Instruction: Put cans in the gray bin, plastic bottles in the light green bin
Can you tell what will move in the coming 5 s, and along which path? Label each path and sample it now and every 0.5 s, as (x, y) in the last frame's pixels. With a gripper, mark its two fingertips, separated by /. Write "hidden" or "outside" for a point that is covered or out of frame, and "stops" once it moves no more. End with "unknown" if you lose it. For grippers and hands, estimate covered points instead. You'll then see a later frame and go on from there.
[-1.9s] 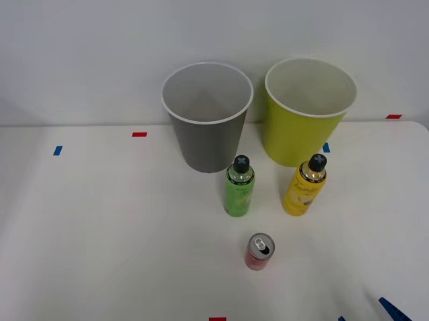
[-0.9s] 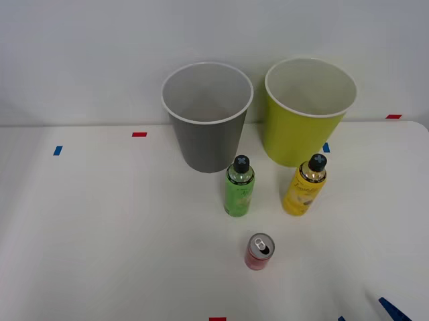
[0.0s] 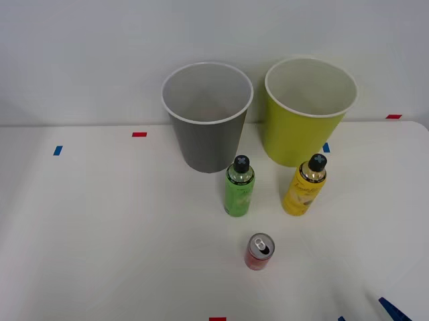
robot's right gripper: outside/(382, 305) outside/(382, 305) outside/(378, 310) (346, 318)/(389, 301) (336, 298)/(378, 283) (313, 258)/(352, 246) (296, 222)/(336, 216) (295, 195)/(335, 195) (289, 182)/(330, 180) (286, 176)/(327, 173) (286, 175)/(327, 172)

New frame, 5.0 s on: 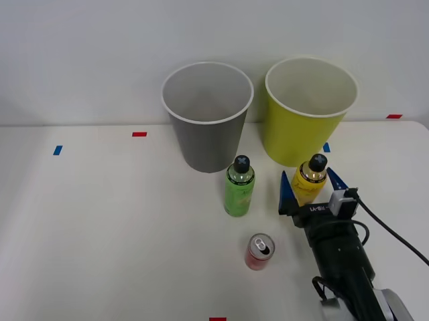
yellow plastic bottle: (304, 187) (304, 187) (304, 187) (309, 186) (313, 185) (324, 172) (334, 114) (345, 62) (346, 38) (339, 32) (337, 37)
robot's right gripper: (286, 175)/(327, 172) (285, 170)/(326, 167) (287, 170)/(327, 167) (299, 168)/(316, 168) (308, 171)/(316, 171) (316, 155)/(324, 154) (326, 94)/(334, 95) (337, 41)/(344, 44) (345, 16)/(353, 19) (333, 16)/(341, 19) (332, 23)/(340, 25)

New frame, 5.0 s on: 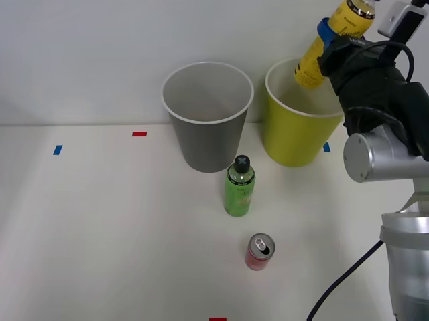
yellow plastic bottle: (337, 37) (302, 115) (301, 120) stops
robot's right gripper: (332, 23)/(340, 25) (319, 19)/(355, 29) (314, 17)/(357, 30) (313, 17)/(355, 30) (316, 17)/(359, 31) (333, 53)/(378, 65) (336, 122)/(385, 128) (336, 183)/(390, 183) (340, 220)/(396, 220) (340, 245)/(388, 249) (350, 256)/(391, 258)

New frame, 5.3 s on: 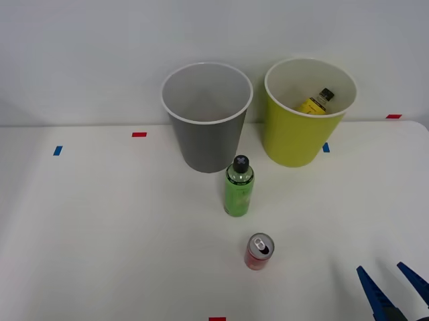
robot's right gripper: (363, 272)/(400, 268) (374, 293)/(419, 288) (353, 299)/(397, 294) (355, 317)/(402, 314) (360, 318)/(407, 315) (365, 317)/(412, 315) (369, 313)/(417, 311) (370, 302)/(415, 296) (370, 295)/(416, 290) stops

